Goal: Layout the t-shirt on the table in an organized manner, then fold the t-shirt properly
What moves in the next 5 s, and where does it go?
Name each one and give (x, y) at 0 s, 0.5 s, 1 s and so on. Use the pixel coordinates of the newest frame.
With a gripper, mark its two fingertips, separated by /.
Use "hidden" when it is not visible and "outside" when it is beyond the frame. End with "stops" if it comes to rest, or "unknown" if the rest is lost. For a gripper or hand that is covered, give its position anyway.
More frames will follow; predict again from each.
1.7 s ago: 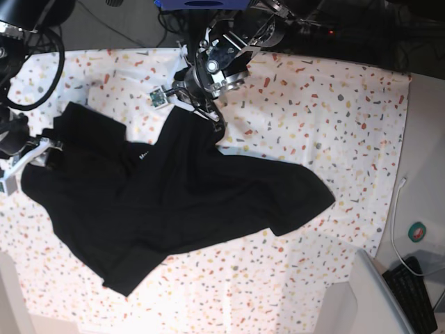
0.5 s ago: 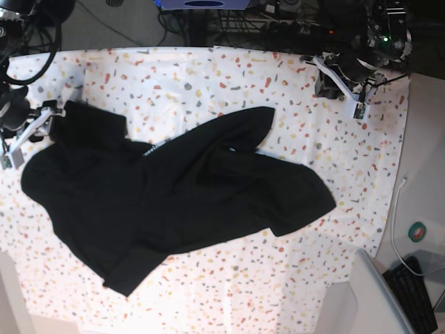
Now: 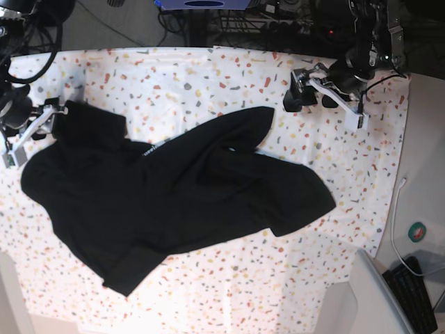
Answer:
black t-shirt: (163, 195) (164, 194) (165, 193) (177, 187) (197, 178) (212, 179) (213, 181) (212, 180) (211, 180) (208, 184) (205, 193)
robot's left gripper: (322, 107)/(289, 110) (267, 123)/(238, 126) (265, 114)/(264, 114) (335, 114)/(335, 114) (350, 119)/(349, 119) (353, 138)/(352, 138) (352, 133)/(352, 133) (351, 135)/(350, 135) (352, 129)/(351, 129) (352, 132)/(351, 132) (351, 136)/(350, 136)
robot's right gripper: (63, 141)/(44, 141) (57, 134)/(39, 133) (63, 139)/(44, 135) (87, 119)/(67, 116) (73, 135)/(58, 132) (77, 189)/(77, 189) (35, 217)/(35, 217) (81, 150)/(58, 141) (102, 172)/(84, 164) (63, 201)/(63, 201) (56, 209)/(35, 204)

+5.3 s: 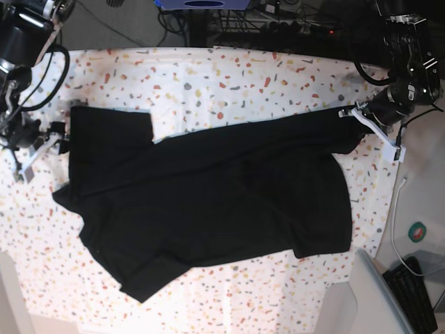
black t-shirt: (205, 193) (205, 193) (206, 193) (182, 173) (184, 240) (139, 333) (143, 264) (151, 217) (153, 198) (156, 193) (158, 191)
robot's left gripper: (351, 136)/(351, 136) (351, 135)/(350, 135) (351, 134)/(351, 134) (330, 140)/(329, 140) (282, 300)/(281, 300) outside (283, 243)/(282, 243) (289, 161)/(288, 161) (298, 164)/(297, 164) (301, 144)/(300, 144) (361, 115)/(332, 118)
robot's right gripper: (62, 157)/(41, 153) (84, 151)/(62, 149) (86, 146)/(85, 146) (43, 118)/(42, 118) (11, 258)/(10, 258) outside outside (25, 133)/(25, 133) (23, 113)/(23, 113) (27, 104)/(26, 105) (27, 102)/(27, 102)

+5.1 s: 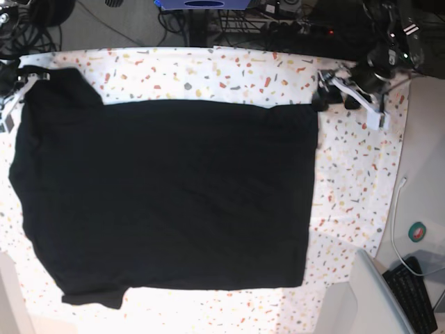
black t-shirt: (159, 191) (161, 185) (164, 179) (167, 176) (173, 186) (175, 198) (175, 204) (174, 206) (174, 208) stops
robot's left gripper: (347, 108)/(319, 110) (317, 117)/(291, 118) (289, 115)/(289, 115) (314, 109)/(313, 109) (318, 137)/(317, 137) (314, 158)/(313, 158) (314, 173)/(314, 173) (311, 188)/(311, 188) (317, 196)/(316, 196) (337, 200)/(310, 219) (343, 148)/(321, 167)
robot's right gripper: (28, 103)/(27, 103) (27, 104)/(27, 104) (27, 104)/(27, 104) (32, 94)/(32, 94) (37, 148)/(36, 148) (51, 177)/(50, 177) (50, 196)/(49, 196) (54, 198)/(54, 198) (54, 203)/(53, 203) (39, 208)/(22, 204) (34, 146)/(24, 135)

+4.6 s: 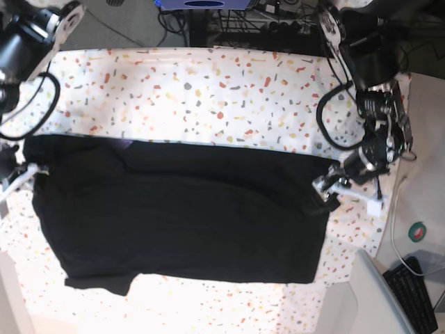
black t-shirt: (174, 210) (174, 210) (174, 210) (174, 210) (174, 210) (175, 207) (178, 193) (180, 149) (185, 137) stops
robot's left gripper: (336, 191)/(311, 211) (342, 155)/(320, 174) (338, 164)/(318, 185) (333, 167)/(312, 187) (328, 166)/(306, 185) (316, 166)/(309, 173) (325, 146)/(325, 147) (328, 93)/(328, 93) (341, 82)/(341, 82) (382, 79)/(363, 97) (423, 107)/(401, 122)
robot's right gripper: (39, 196)/(21, 193) (44, 137)/(35, 126) (40, 152)/(37, 137) (31, 143)/(30, 128) (30, 159)/(30, 143) (38, 150)/(38, 149) (31, 129)/(31, 127) (25, 95)/(24, 93) (26, 92)/(25, 91) (12, 92)/(6, 77) (40, 197)/(26, 188)

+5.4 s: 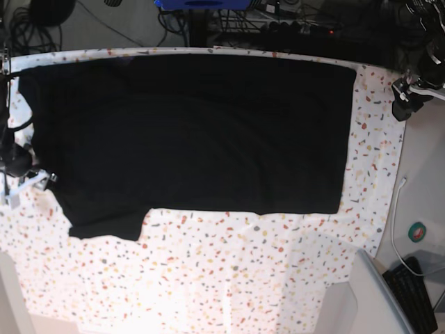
black t-shirt: (186, 135) (186, 135) (192, 135) (192, 135) (193, 135) (193, 135) (192, 134) (191, 134) (194, 126) (199, 115) (199, 115)
robot's left gripper: (421, 102)/(400, 118) (421, 103)/(400, 119) (406, 113)/(384, 127) (408, 110)/(385, 125) (407, 108)/(385, 122) (407, 108)/(385, 123) (390, 149)/(360, 157) (348, 186)/(321, 197) (328, 175)/(326, 175) (357, 143)/(355, 143) (372, 139)/(343, 144)
robot's right gripper: (55, 190)/(39, 182) (49, 182)/(48, 182) (69, 148)/(69, 148) (54, 187)/(41, 179) (71, 202)/(57, 194) (73, 197)/(63, 191) (61, 202)/(61, 202) (51, 213)/(51, 213) (51, 212)/(51, 212) (53, 208)/(53, 208) (54, 208)/(53, 208)

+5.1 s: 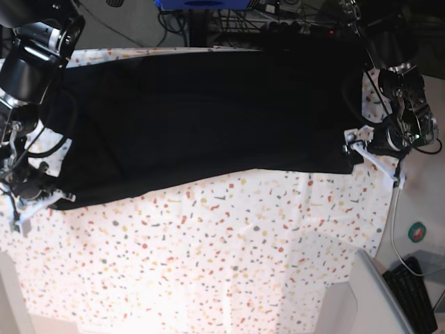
black t-shirt: (199, 115) (200, 118) (202, 121) (202, 122) (202, 124) (199, 135) (195, 146) (195, 133) (195, 120) (195, 118) (195, 116)
robot's left gripper: (374, 150)/(345, 156) (363, 165)/(337, 174) (364, 195)/(338, 205) (344, 201)/(320, 206) (334, 200)/(332, 201) (345, 213)/(343, 213) (344, 206)/(343, 206) (354, 189)/(353, 189) (354, 159)/(352, 159) (354, 146)/(353, 146) (353, 135)/(352, 135)
robot's right gripper: (54, 208)/(53, 208) (53, 208)/(52, 208) (53, 208)/(52, 208) (52, 208)/(52, 208) (52, 209)/(52, 209) (62, 245)/(61, 245) (74, 247)/(74, 246) (68, 231)/(68, 231) (49, 182)/(49, 182) (55, 148)/(55, 148) (59, 136)/(59, 136)

